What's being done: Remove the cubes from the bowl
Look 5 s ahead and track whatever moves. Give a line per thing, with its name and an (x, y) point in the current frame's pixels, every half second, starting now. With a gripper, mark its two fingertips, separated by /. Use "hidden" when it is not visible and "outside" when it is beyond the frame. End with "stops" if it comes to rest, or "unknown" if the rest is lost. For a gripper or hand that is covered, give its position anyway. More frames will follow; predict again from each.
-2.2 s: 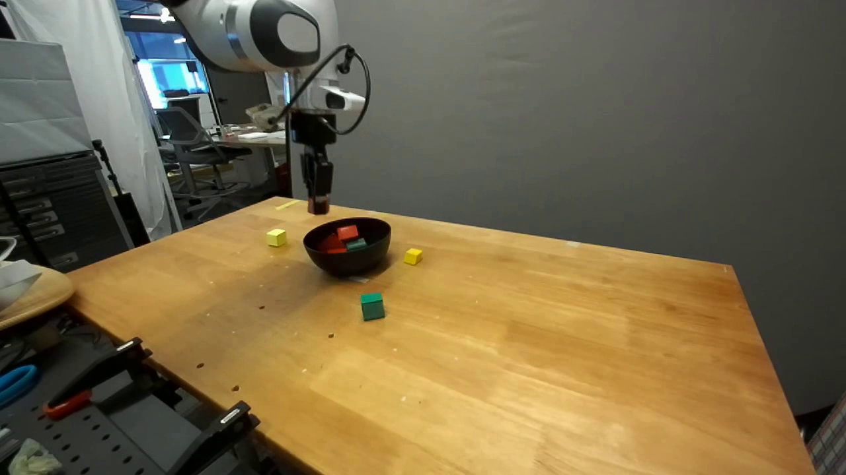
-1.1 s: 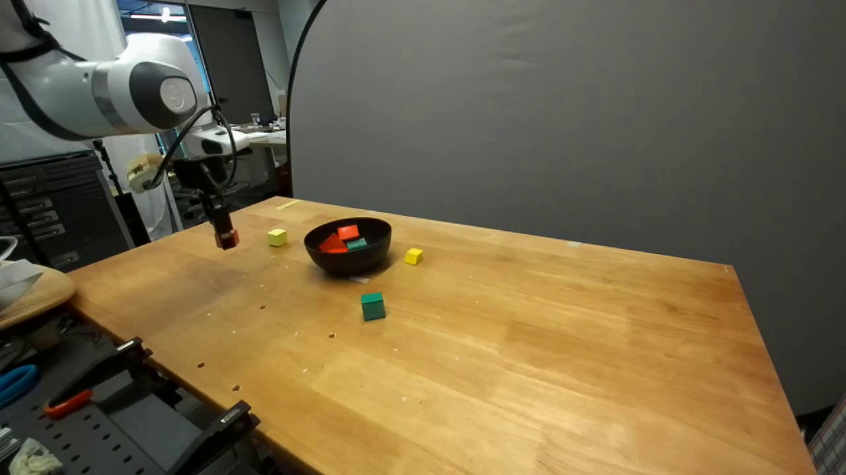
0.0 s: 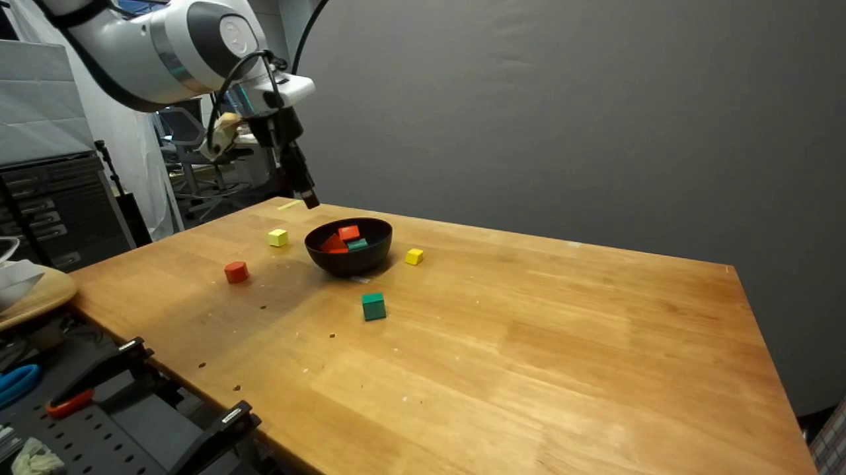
red cube: (348, 234) (348, 234) (348, 234) (348, 234) (350, 241) (349, 239) (351, 242) (356, 245) (362, 248) stops
gripper: (313, 206)/(307, 188) (334, 206)/(334, 186) (352, 220)/(354, 204) (344, 245)/(348, 226) (343, 258)/(347, 239) (342, 262)/(345, 245) (347, 256)/(347, 249) (365, 253)/(365, 252) (381, 234)/(381, 227) (357, 228)/(355, 219) (364, 246)/(361, 233)

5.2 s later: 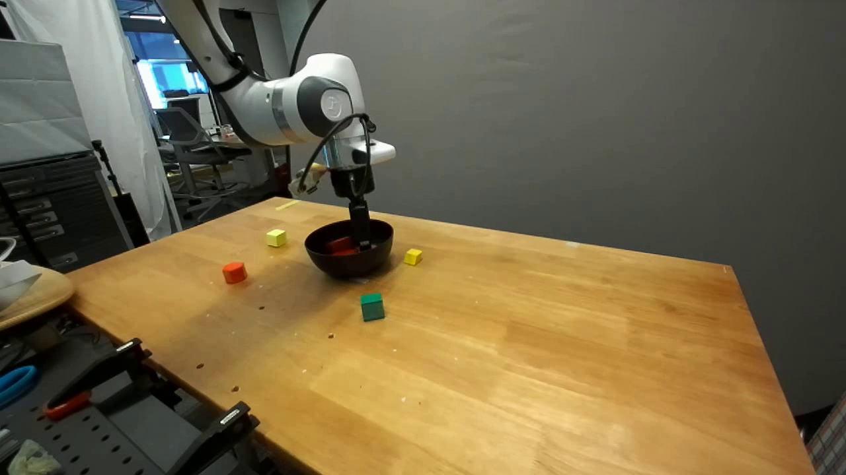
red tapered block: (340, 244) (335, 233) (350, 233) (312, 244) (234, 257) (232, 281) (244, 302) stops
red cube: (366, 251) (371, 245) hidden hidden (340, 256) stops
gripper: (369, 256)/(366, 242) (367, 265)/(364, 253) (361, 251)/(359, 242) (313, 249)/(312, 239) (213, 273)/(216, 258) (220, 296)/(224, 278) (235, 302)/(237, 275) (306, 241)/(294, 218) (347, 183)/(331, 167) (347, 199)/(331, 182) (354, 219)/(334, 205)

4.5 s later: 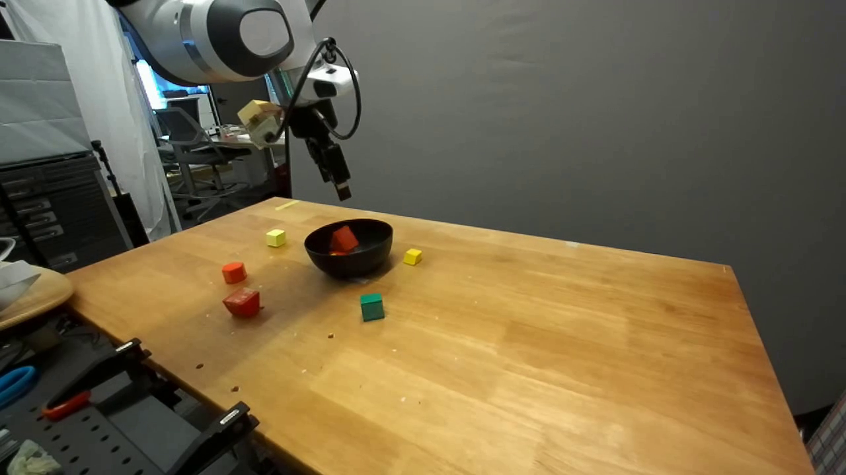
red pyramid block: (344, 240) (344, 240) (344, 240) (345, 241) (346, 243) (368, 212) (403, 207) (405, 257) (420, 270) stops
gripper: (347, 197)/(331, 181) (353, 218)/(333, 204) (360, 233)/(336, 219) (360, 253)/(341, 243) (362, 252)/(347, 246) (374, 216)/(358, 211) (413, 222)/(399, 212) (407, 271)/(401, 255) (423, 278)/(413, 257) (415, 221)/(391, 206) (351, 208)/(324, 198)

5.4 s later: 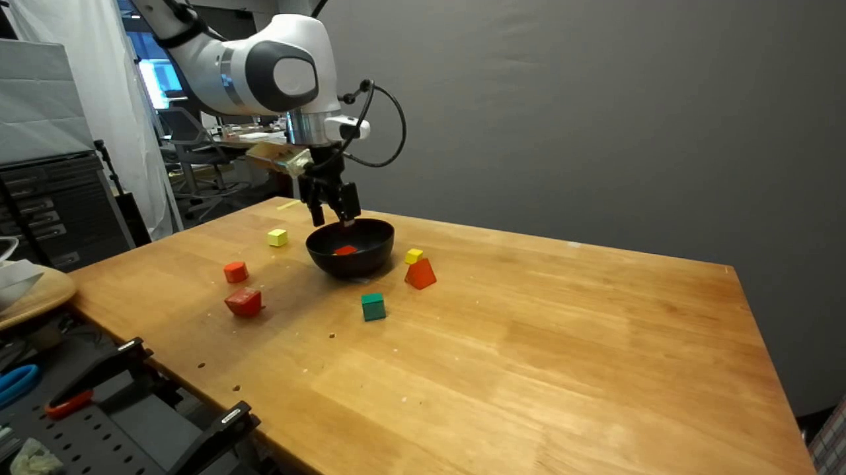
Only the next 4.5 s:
red cube: (345, 253) (345, 253) (345, 253) (342, 249) (343, 225) (317, 222) (283, 270) (291, 307) stops
green cube: hidden hidden hidden hidden (356, 226) (327, 230) (284, 285) (284, 325) stops
gripper: (348, 237)/(320, 226) (363, 250)/(335, 240) (377, 259)/(345, 254) (365, 264)/(334, 260) (371, 233)/(342, 229) (351, 213)/(328, 206) (273, 307)/(273, 281) (279, 335)/(287, 301) (314, 315)/(309, 288) (330, 254)/(308, 238)

